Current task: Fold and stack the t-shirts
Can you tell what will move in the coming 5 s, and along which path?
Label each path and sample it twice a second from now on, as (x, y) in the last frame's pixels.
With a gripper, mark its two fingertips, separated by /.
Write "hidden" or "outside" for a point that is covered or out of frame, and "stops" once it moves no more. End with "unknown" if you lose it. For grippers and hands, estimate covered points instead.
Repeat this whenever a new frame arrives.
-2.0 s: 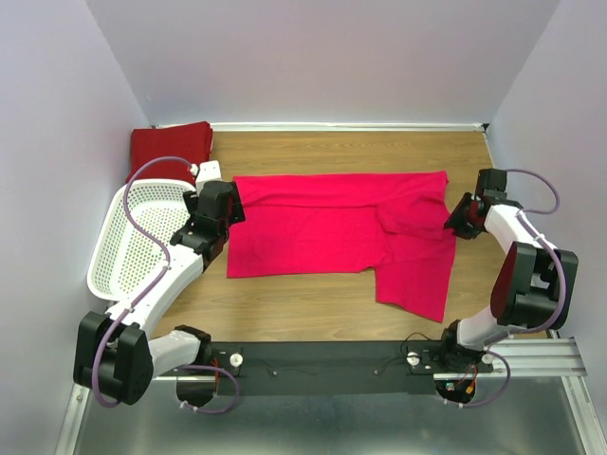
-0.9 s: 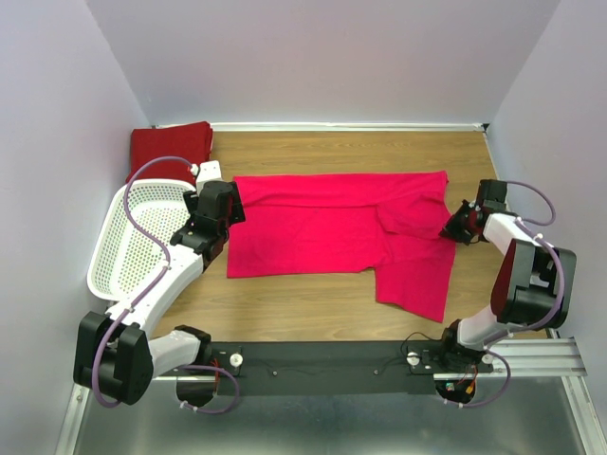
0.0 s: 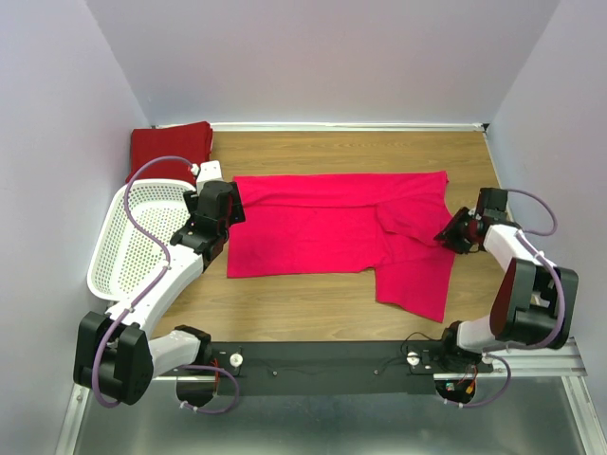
bright pink t-shirt: (349, 234) (349, 234) (349, 234) (349, 234) (349, 234) (349, 234) (349, 234) (349, 234) (355, 233) (361, 231) (362, 230)
robot's left gripper: (205, 212)/(234, 206) (207, 213)/(235, 207) (207, 213)/(235, 207) (207, 213)/(236, 207) (207, 213)/(236, 207) (208, 214)/(236, 207) (222, 190)/(246, 184) (236, 179)/(249, 175) (232, 185)/(241, 181) (227, 177)/(248, 168) (231, 231)/(257, 223)
robot's right gripper: (435, 237)/(443, 244) (389, 217)/(398, 217) (377, 222)/(385, 222) (380, 220)/(388, 220) (385, 219)/(385, 219) (374, 221)/(377, 220) (407, 187)/(417, 189) (426, 181)/(431, 185) (444, 180)/(448, 185) (448, 172)/(457, 182) (448, 212)/(465, 223)

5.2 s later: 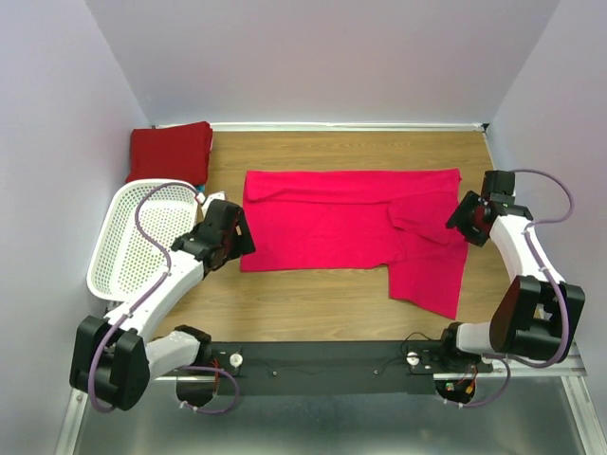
bright pink t-shirt: (362, 230) (362, 230) (362, 230) (362, 230) (362, 230) (362, 230) (362, 228) (360, 215) (359, 210) stops
robot's left gripper: (222, 255)/(250, 246) (227, 270)/(250, 264) (240, 266)/(246, 265) (245, 265)/(245, 265) (247, 266)/(247, 266) (249, 264)/(249, 264) (240, 256)/(240, 256) (231, 234)/(231, 234) (235, 215)/(235, 215) (237, 213)/(237, 213) (236, 211)/(238, 211)
robot's right gripper: (448, 226)/(466, 238) (445, 229)/(463, 241) (445, 229)/(463, 241) (448, 240)/(465, 252) (460, 256)/(474, 266) (459, 257)/(468, 264) (464, 260)/(464, 260) (470, 232)/(470, 232) (467, 219)/(467, 219) stops

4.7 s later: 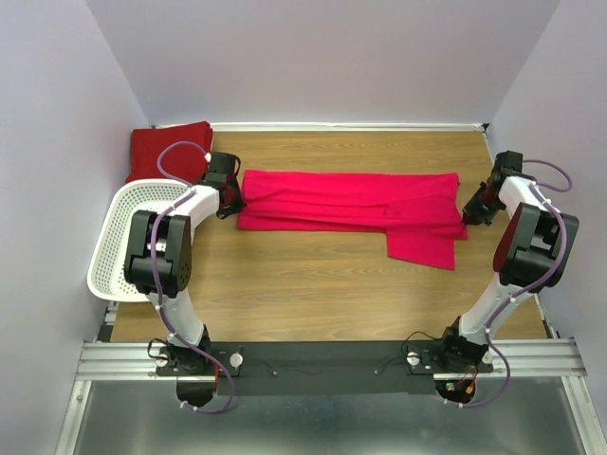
robot's left gripper: (237, 211)/(237, 211) (227, 212)/(242, 207) (208, 201)/(239, 191) (200, 212)/(232, 202) (200, 211)/(232, 201) (200, 211)/(232, 201) (201, 212)/(233, 202) (205, 216)/(237, 208) (214, 222)/(245, 216) (226, 221)/(256, 215) (246, 218)/(260, 214)
robot's right gripper: (465, 223)/(465, 223) (463, 218)/(470, 224) (458, 211)/(477, 224) (438, 252)/(456, 264) (438, 258)/(451, 267) (442, 245)/(442, 245) (441, 191)/(441, 191) (436, 175)/(436, 175) (435, 170)/(435, 171) (427, 167)/(437, 174) (431, 193)/(443, 202)

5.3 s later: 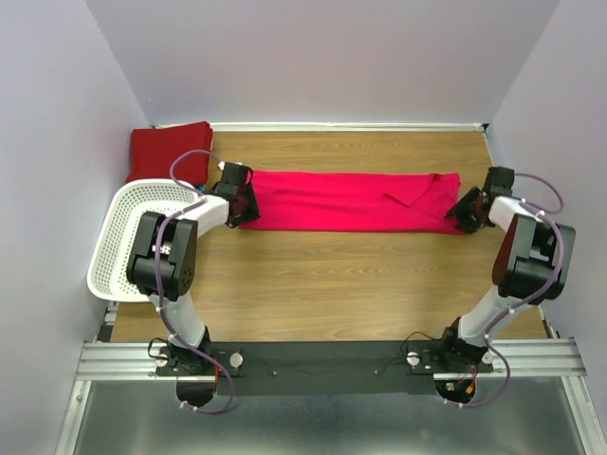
bright pink t-shirt: (352, 202) (348, 209) (344, 218) stops
robot's left gripper: (245, 221)/(257, 217) (234, 243)/(254, 235) (218, 229)/(246, 219) (216, 227)/(244, 219) (246, 225)/(274, 219) (349, 198)/(374, 191) (380, 209)/(396, 199) (392, 222)/(402, 214) (392, 218)/(399, 210) (392, 215)/(398, 209) (395, 212)/(395, 212)
robot's right gripper: (446, 216)/(455, 226) (461, 224)/(468, 235) (411, 192)/(421, 200) (403, 193)/(415, 198) (425, 177)/(437, 187) (422, 180)/(433, 191) (425, 181)/(428, 184) (427, 182)/(427, 182) stops

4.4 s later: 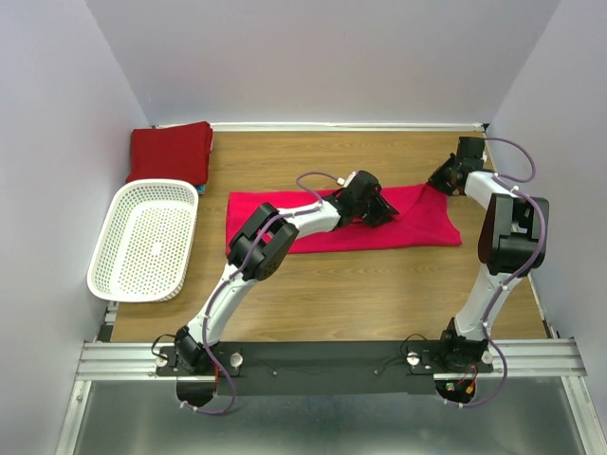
robot's left gripper: (391, 218)/(398, 210) (395, 212)/(395, 212) (390, 219)/(390, 219) (389, 214)/(389, 214) (387, 211)/(387, 211) (379, 217)/(379, 217) (377, 213)/(377, 213) (372, 219)/(380, 210) (377, 201)/(380, 199) (383, 207)/(385, 206) (371, 210)/(382, 204)
robot's right gripper: (429, 182)/(429, 182) (430, 182)/(430, 182) (437, 190)/(437, 190) (441, 185)/(441, 185) (439, 201)/(439, 201) (438, 215)/(438, 215) (442, 208)/(442, 208) (439, 208)/(445, 213) (432, 194)/(436, 198) (423, 198)/(425, 200) (429, 191)/(435, 196)

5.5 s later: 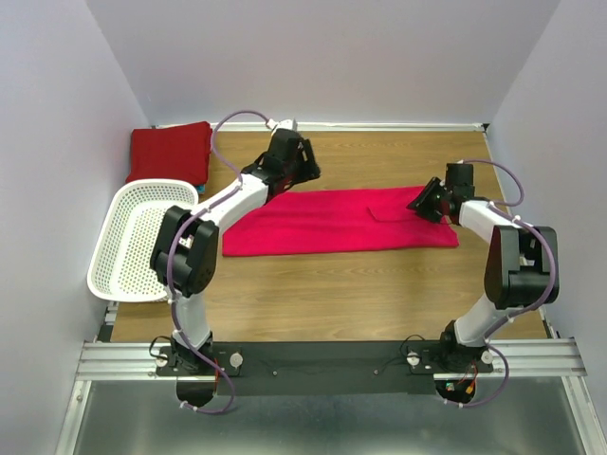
bright pink t-shirt: (340, 221) (340, 216) (348, 225) (349, 229) (345, 229) (346, 226) (346, 225) (346, 222) (349, 210) stops
robot's left gripper: (299, 176)/(320, 170) (274, 216)/(294, 213) (314, 251)/(332, 250) (319, 271)/(338, 273) (322, 273)/(341, 275) (330, 247)/(353, 248) (291, 236)/(317, 236) (272, 245)/(298, 243) (268, 246)/(294, 242) (283, 254)/(308, 253) (289, 276)/(314, 281)
robot's right gripper: (408, 205)/(416, 212) (406, 202)/(414, 208) (395, 160)/(403, 164) (382, 159)/(390, 163) (362, 150)/(368, 153) (363, 147)/(374, 152) (367, 182)/(375, 185) (360, 194)/(367, 197) (357, 171)/(364, 174) (365, 184)/(379, 190) (370, 274)/(390, 278)

